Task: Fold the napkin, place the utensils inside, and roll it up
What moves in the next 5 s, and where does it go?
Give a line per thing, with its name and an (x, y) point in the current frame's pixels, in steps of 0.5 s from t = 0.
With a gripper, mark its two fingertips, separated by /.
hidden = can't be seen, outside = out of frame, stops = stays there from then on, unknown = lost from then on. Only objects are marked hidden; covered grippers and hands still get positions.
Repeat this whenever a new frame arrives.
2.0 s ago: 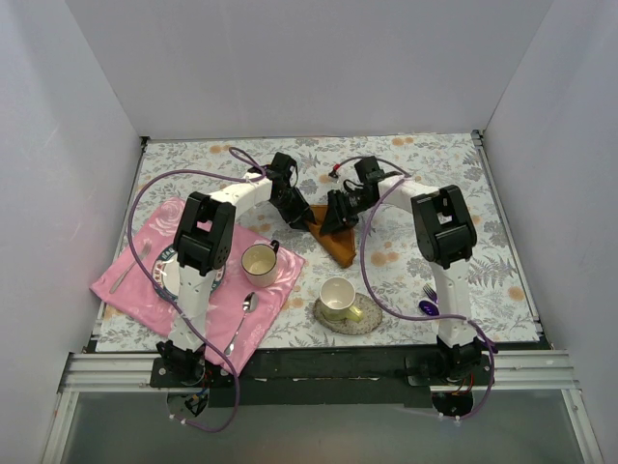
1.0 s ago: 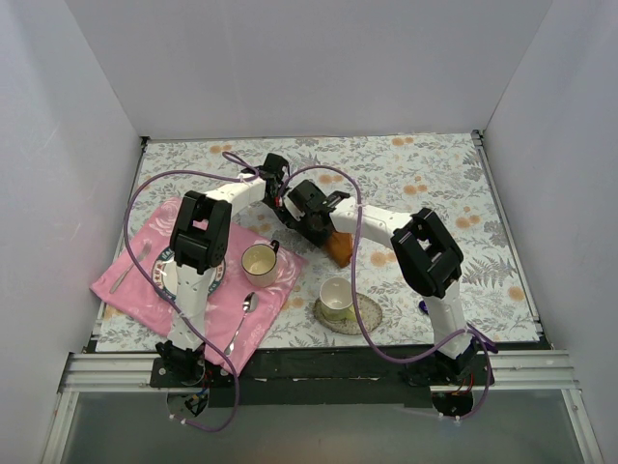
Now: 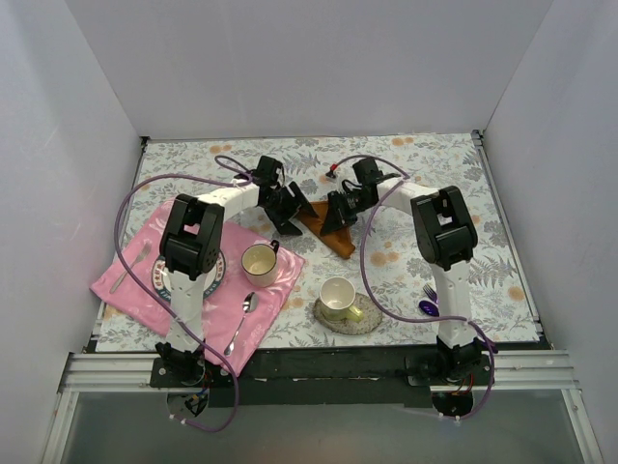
robot's right gripper: (321, 234)/(322, 233) (323, 238)/(325, 239) (320, 235)/(333, 229) (319, 246)/(332, 230) (323, 236)/(327, 231) (321, 234)/(324, 232) (319, 235)/(322, 235) (322, 234)/(327, 236) (312, 235)/(333, 220) (320, 239)/(330, 226) (322, 235)/(325, 231)

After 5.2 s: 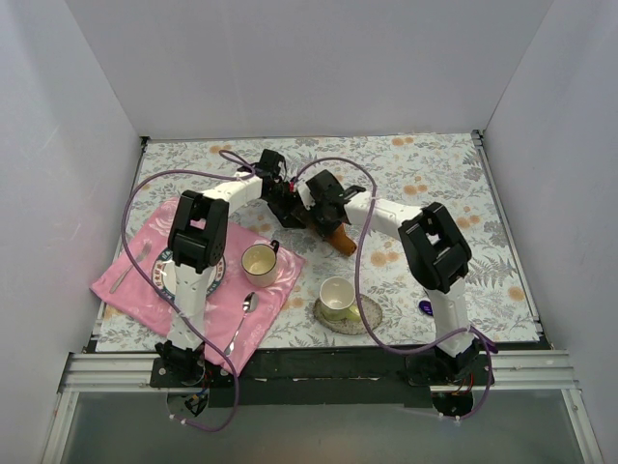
robot's left gripper: (304, 226)/(318, 211) (304, 229)/(321, 210) (309, 230)/(320, 221) (310, 230)/(318, 222) (308, 229)/(317, 221) (309, 229)/(321, 217) (306, 225)/(323, 207) (312, 229)/(329, 213) (316, 228)/(325, 221) stops
robot's right gripper: (321, 233)/(324, 230) (318, 232)/(320, 232) (322, 236)/(324, 237) (321, 232)/(336, 227) (317, 242)/(333, 223) (319, 235)/(327, 226) (322, 232)/(326, 230) (324, 232)/(327, 232) (324, 232)/(330, 235) (321, 237)/(337, 224) (324, 237)/(336, 223)

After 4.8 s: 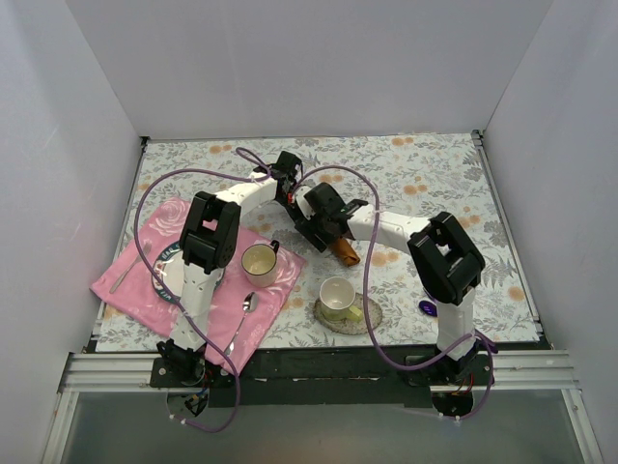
robot's left gripper: (317, 229)/(325, 221) (315, 229)/(330, 214) (311, 228)/(327, 211) (318, 231)/(331, 219) (320, 230)/(326, 225) (321, 230)/(327, 224) (321, 229)/(328, 223) (311, 226)/(327, 210) (318, 228)/(335, 212) (326, 225)/(336, 217) (326, 225)/(333, 219)
robot's right gripper: (319, 242)/(334, 225) (329, 232)/(332, 229) (327, 233)/(330, 231) (326, 233)/(329, 234) (325, 230)/(335, 230) (317, 245)/(333, 229) (325, 237)/(336, 226) (328, 232)/(333, 229) (332, 232)/(336, 232) (332, 232)/(336, 233) (335, 225)/(351, 221)

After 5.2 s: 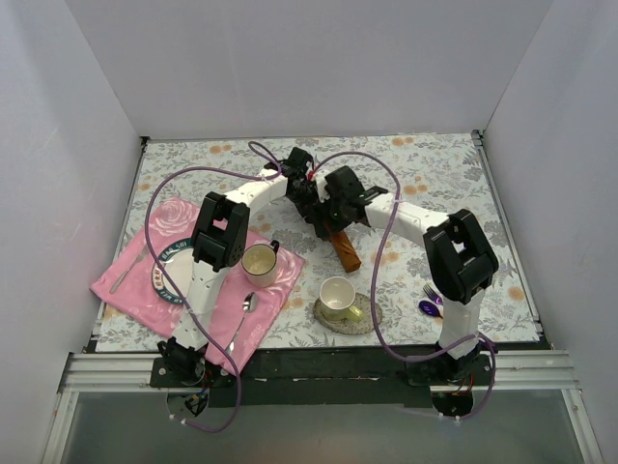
orange-brown cloth napkin: (340, 241) (339, 241) (341, 238) (348, 229) (344, 234) stops
robot's left gripper: (326, 225)/(333, 220) (326, 225)/(333, 219) (321, 223)/(336, 210) (319, 222)/(334, 208) (320, 223)/(335, 209) (317, 226)/(333, 212) (315, 223)/(331, 209) (306, 218)/(320, 205) (309, 226)/(321, 213) (306, 222)/(318, 208) (304, 219)/(317, 204)
robot's right gripper: (320, 233)/(338, 221) (327, 237)/(343, 223) (331, 233)/(339, 228) (340, 227)/(346, 225) (333, 230)/(345, 226) (331, 231)/(344, 226) (331, 232)/(344, 227) (331, 233)/(343, 230) (337, 217)/(351, 217) (328, 222)/(347, 217) (321, 228)/(339, 219)

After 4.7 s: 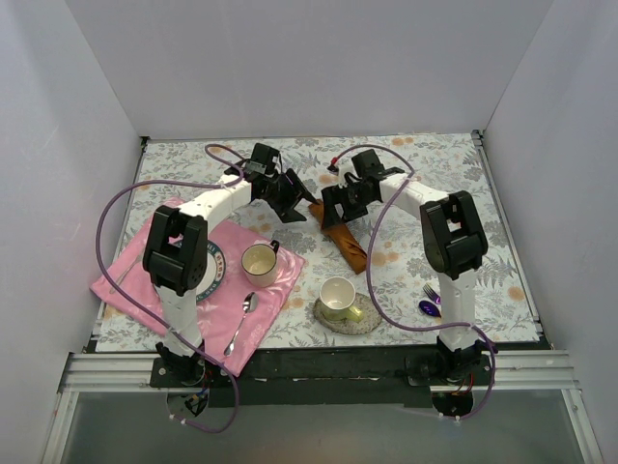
orange-brown cloth napkin: (340, 237) (341, 236) (342, 236) (366, 224) (398, 205) (404, 202) (409, 199) stops
robot's left gripper: (306, 219)/(318, 204) (303, 217)/(315, 202) (301, 209)/(312, 193) (299, 210)/(311, 194) (297, 213)/(308, 196) (294, 205)/(304, 187) (295, 198)/(308, 177) (302, 189)/(319, 166) (310, 204)/(330, 185) stops
robot's right gripper: (323, 227)/(342, 221) (322, 229)/(338, 220) (328, 224)/(338, 220) (359, 207)/(371, 208) (409, 184)/(421, 193) (409, 173)/(430, 189) (418, 175)/(445, 186) (428, 163)/(458, 175) (440, 206)/(456, 216) (445, 206)/(453, 211) (443, 203)/(444, 203)

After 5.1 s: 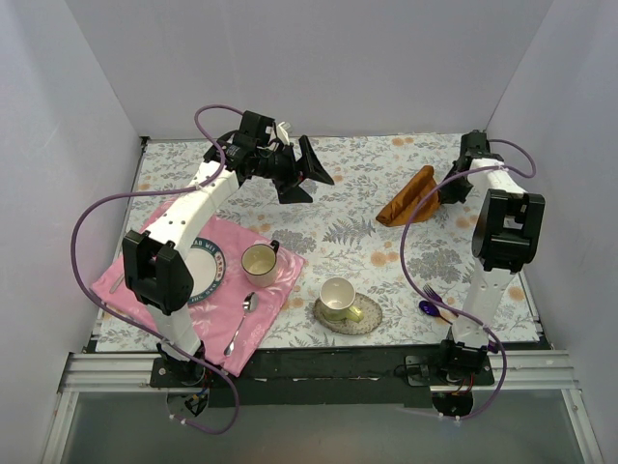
orange-brown cloth napkin: (412, 200) (407, 193) (404, 193) (404, 194) (403, 194) (402, 194) (401, 195) (400, 195) (399, 193) stops
robot's left gripper: (313, 200)/(333, 182) (313, 201)/(333, 183) (312, 207)/(332, 189) (322, 189)/(331, 181) (361, 190)/(362, 189) (374, 183)/(375, 182) (380, 199)/(381, 198) (386, 196)/(387, 195) (386, 198)/(387, 198) (385, 201)/(386, 200) (383, 204)/(384, 203)
robot's right gripper: (442, 201)/(443, 201) (429, 174)/(429, 174) (420, 168)/(420, 168) (417, 170)/(417, 171) (415, 178)/(416, 178) (412, 175)/(413, 176) (409, 172)/(410, 172) (406, 167)/(407, 168) (404, 163)/(405, 164) (402, 154)/(403, 156) (393, 160)/(395, 164)

